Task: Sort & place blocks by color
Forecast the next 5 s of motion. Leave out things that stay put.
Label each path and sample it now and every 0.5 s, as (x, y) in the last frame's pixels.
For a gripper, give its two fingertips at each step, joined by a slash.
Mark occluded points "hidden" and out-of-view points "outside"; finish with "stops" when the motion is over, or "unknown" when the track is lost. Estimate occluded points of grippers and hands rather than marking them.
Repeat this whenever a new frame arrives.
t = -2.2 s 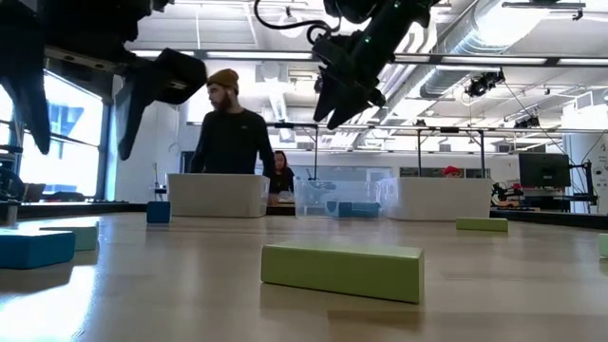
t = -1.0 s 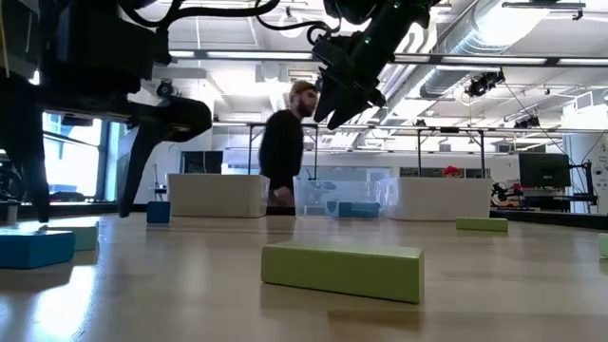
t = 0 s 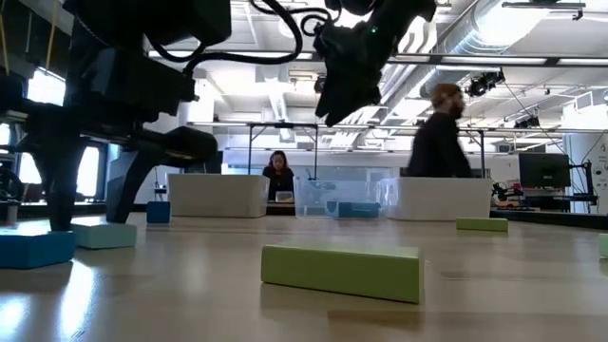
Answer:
mint green block: (101, 235) (185, 190) (258, 172) (277, 138) (256, 127) (240, 154) hidden hidden hidden hidden hidden
robot's left gripper: (123, 249)/(97, 252) (192, 200)/(174, 201) (256, 183)/(246, 186) (276, 144)/(273, 148) (245, 126)/(246, 129) (229, 164)/(230, 167) (216, 187)/(217, 190) (217, 187)/(219, 190) (216, 187)/(218, 191) (218, 178)/(221, 182) (233, 171)/(234, 174)
robot's right gripper: (319, 115)/(327, 124) (335, 78)/(337, 89) (346, 90)/(349, 92) (353, 104)/(358, 100) (359, 112)/(365, 108) (362, 117)/(371, 115) (360, 116)/(370, 116) (359, 117)/(369, 119) (372, 123)/(383, 125) (374, 124)/(385, 127) (381, 121)/(390, 127)

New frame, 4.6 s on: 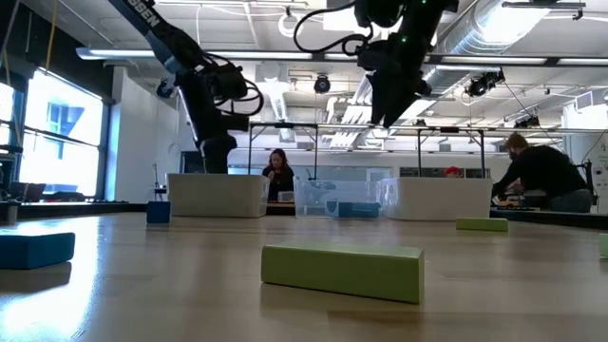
lime green block: (482, 224) (482, 224) (482, 224) (482, 224) (482, 224) (482, 224) (483, 223) (491, 219) (498, 222) (470, 203) (442, 185)
robot's left gripper: (222, 175)/(225, 178) (237, 170)/(238, 173) (247, 166)/(247, 170) (246, 150)/(244, 152) (249, 172)/(246, 174) (251, 194)/(249, 197) (251, 193)/(251, 196) (259, 152)/(258, 153) (249, 128)/(248, 128) stops
robot's right gripper: (374, 123)/(385, 126) (384, 121)/(394, 128) (426, 144)/(434, 147) (455, 164)/(461, 163) (461, 187)/(465, 181) (470, 210)/(474, 200) (468, 212)/(471, 203) (482, 230)/(483, 223) (492, 229)/(492, 226) (456, 190)/(458, 189) (402, 134)/(407, 131)

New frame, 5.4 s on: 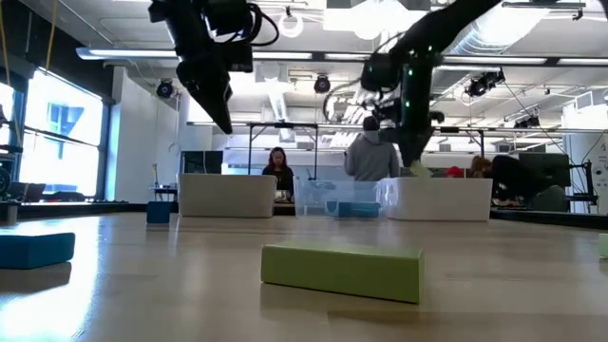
blue block: (30, 249) (30, 249) (30, 249) (30, 249) (30, 249) (30, 249) (31, 249) (34, 248) (36, 248) (80, 230) (186, 185)
robot's left gripper: (230, 133)/(228, 132) (208, 138)/(207, 136) (182, 141)/(188, 137) (177, 140)/(190, 138) (173, 132)/(175, 127) (132, 111)/(122, 98) (101, 120)/(64, 98) (36, 193)/outside (9, 264)/outside (26, 262)/(4, 268) (171, 183)/(166, 184)
robot's right gripper: (408, 164)/(412, 161) (416, 184)/(420, 181) (420, 183)/(429, 176) (410, 159)/(422, 154) (405, 143)/(417, 140) (403, 143)/(415, 140) (399, 142)/(411, 139) (398, 142)/(409, 140) (398, 142)/(410, 141) (385, 131)/(390, 138) (388, 117)/(384, 128)

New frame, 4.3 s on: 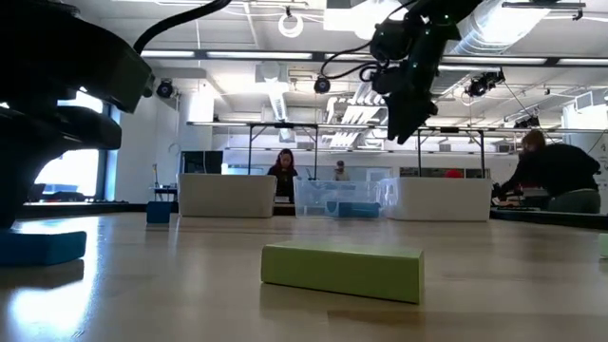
blue block: (38, 248) (143, 203) (249, 159) (306, 149) (322, 123) (315, 132) (316, 146) (318, 177) (318, 212) stops
robot's left gripper: (9, 265)/outside (117, 213)/(106, 215) (236, 170)/(235, 171) (293, 158)/(295, 159) (314, 131)/(317, 132) (308, 134)/(311, 134) (310, 157)/(313, 157) (309, 160)/(314, 158) (308, 154)/(315, 152) (311, 110)/(317, 104) (292, 77)/(294, 68)
robot's right gripper: (390, 139)/(399, 143) (384, 120)/(383, 131) (391, 117)/(386, 128) (390, 124)/(389, 131) (378, 126)/(380, 129) (368, 124)/(371, 124) (377, 129)/(383, 128) (428, 127)/(432, 132) (482, 108)/(477, 118) (564, 72)/(533, 95) outside/(558, 133)

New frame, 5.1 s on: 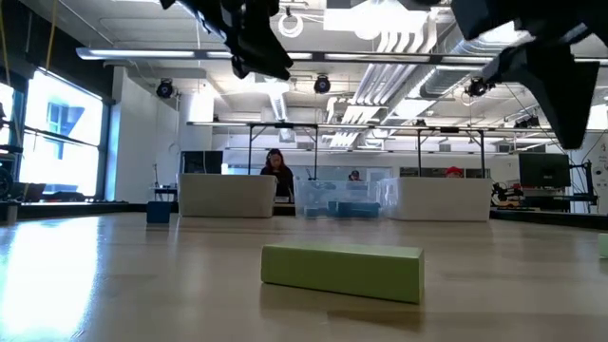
lime green block: (605, 245) (605, 245) (605, 245) (574, 226) (495, 179) (416, 131) (420, 144) (423, 151) hidden hidden hidden
robot's left gripper: (289, 77)/(291, 68) (279, 86)/(280, 79) (271, 91)/(271, 84) (222, 116)/(215, 111) (173, 116)/(156, 110) (125, 105)/(99, 95) (92, 98)/(61, 91) (151, 104)/(134, 106) (173, 118)/(167, 122) (163, 125)/(156, 125) (146, 123)/(138, 120)
robot's right gripper: outside/(572, 149) outside outside outside/(594, 250) (454, 188)/(453, 183) (411, 136)/(414, 132) (410, 145)/(414, 142) (423, 155)/(428, 153) (428, 170)/(433, 169) (430, 185)/(435, 184) (427, 172)/(438, 170)

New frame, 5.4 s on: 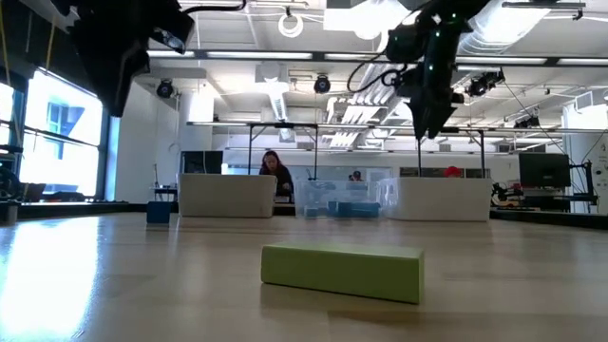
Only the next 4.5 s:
mint green block: hidden hidden hidden hidden hidden hidden (13, 211) (117, 161) (198, 129) (219, 129)
robot's left gripper: (120, 118)/(113, 113) (59, 125)/(33, 120) outside outside outside outside (2, 233)/outside (128, 168)/(123, 168) (205, 129)/(207, 130) (219, 120)/(223, 123)
robot's right gripper: (419, 139)/(430, 138) (418, 127)/(429, 128) (416, 125)/(427, 124) (416, 125)/(427, 124) (416, 125)/(427, 124) (415, 125)/(427, 124) (420, 115)/(427, 121) (463, 102)/(460, 112) (438, 81)/(436, 97) (402, 83)/(408, 93)

